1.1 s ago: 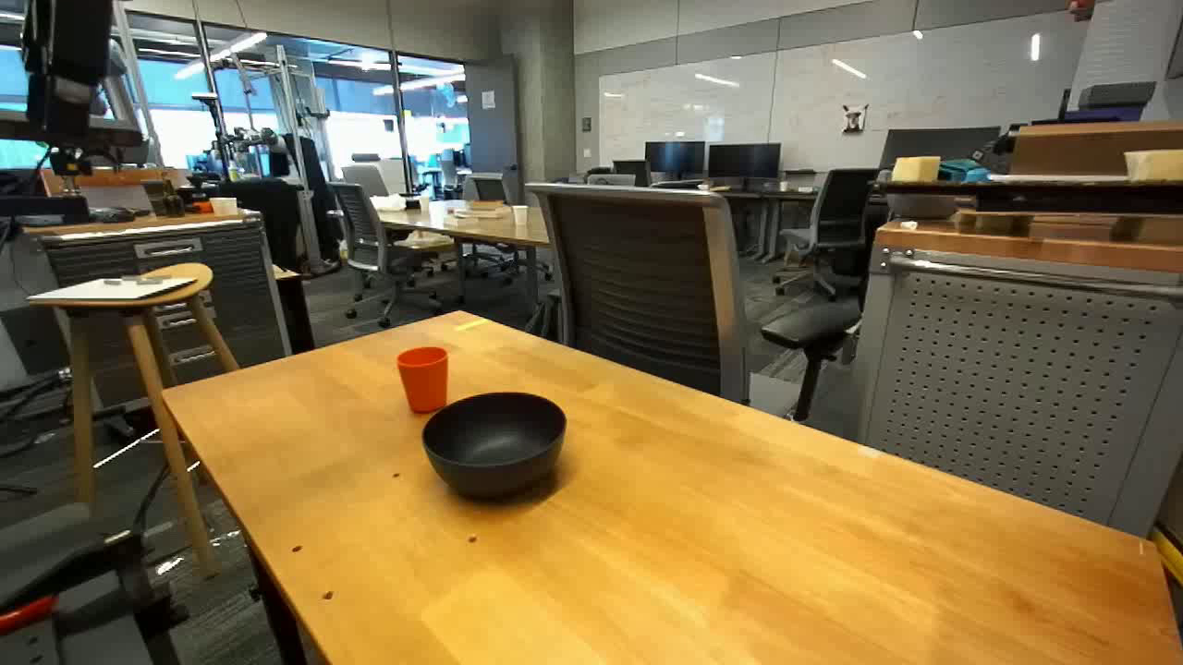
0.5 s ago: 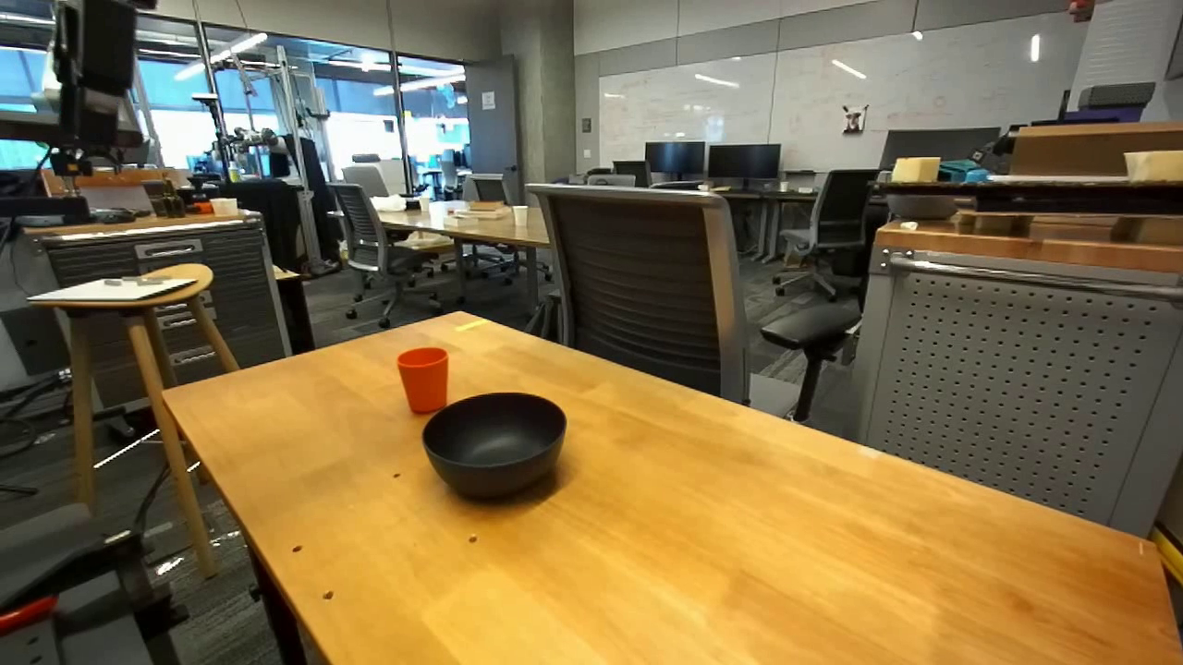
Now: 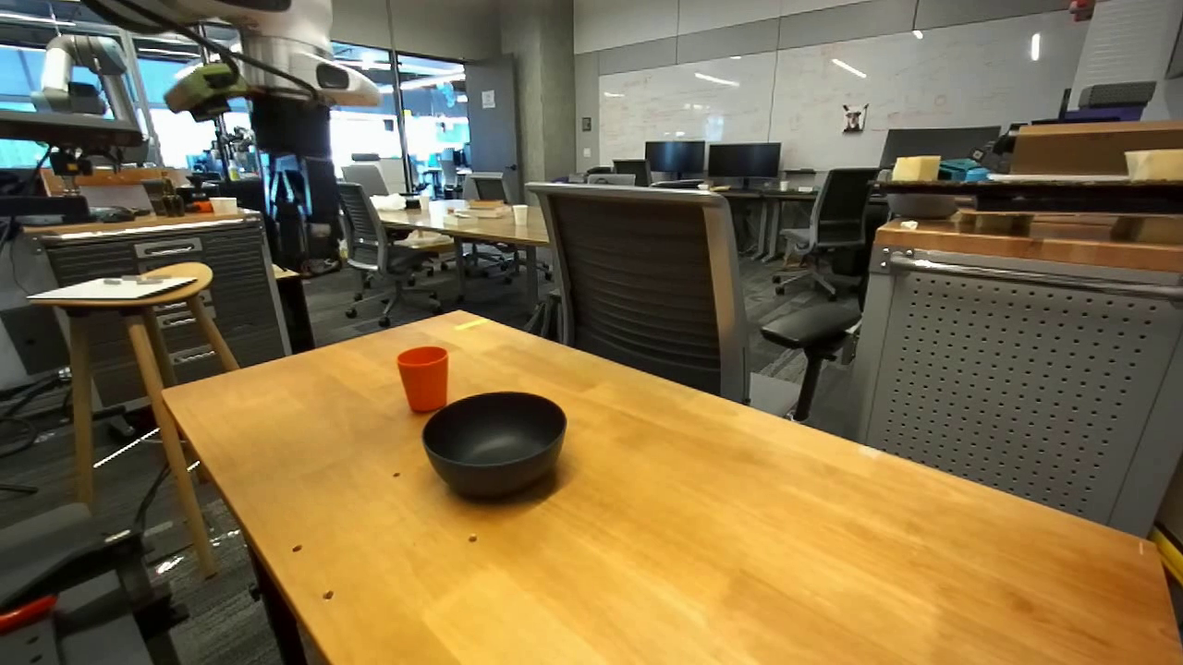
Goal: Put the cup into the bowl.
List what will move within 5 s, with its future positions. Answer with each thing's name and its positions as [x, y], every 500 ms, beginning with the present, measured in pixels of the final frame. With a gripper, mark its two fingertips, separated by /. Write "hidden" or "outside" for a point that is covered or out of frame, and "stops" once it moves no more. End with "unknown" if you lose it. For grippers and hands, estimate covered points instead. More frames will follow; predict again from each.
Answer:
orange cup: [423, 379] [423, 379] [423, 379] [422, 380] [417, 381] [408, 377] [408, 353] [428, 352] [458, 374] [481, 402] [495, 431]
gripper: [319, 257]/[292, 254] [389, 321]/[360, 317] [420, 349]/[392, 344] [439, 372]/[412, 365] [430, 382]/[415, 377] [418, 384]/[417, 383] [415, 357]/[414, 356] [422, 347]/[422, 346] [453, 384]/[454, 383] [485, 407]/[485, 405] [492, 424]/[494, 408]

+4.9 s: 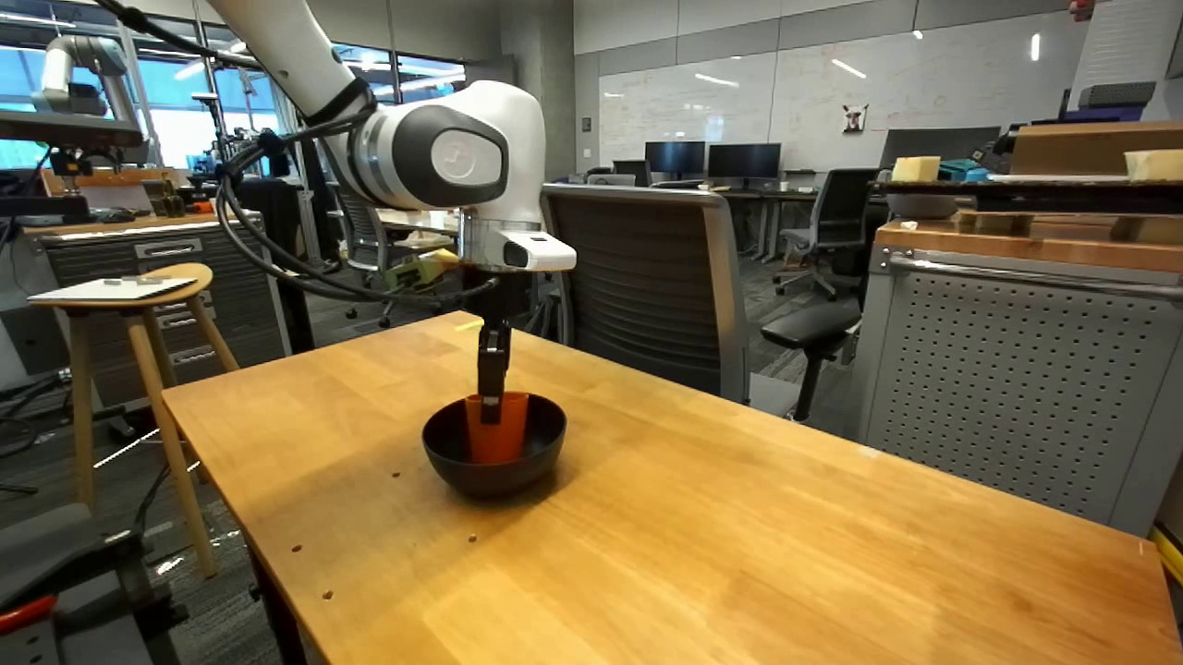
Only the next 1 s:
gripper: [492, 424]/[494, 410] [489, 382]/[490, 356] [386, 254]/[373, 242]

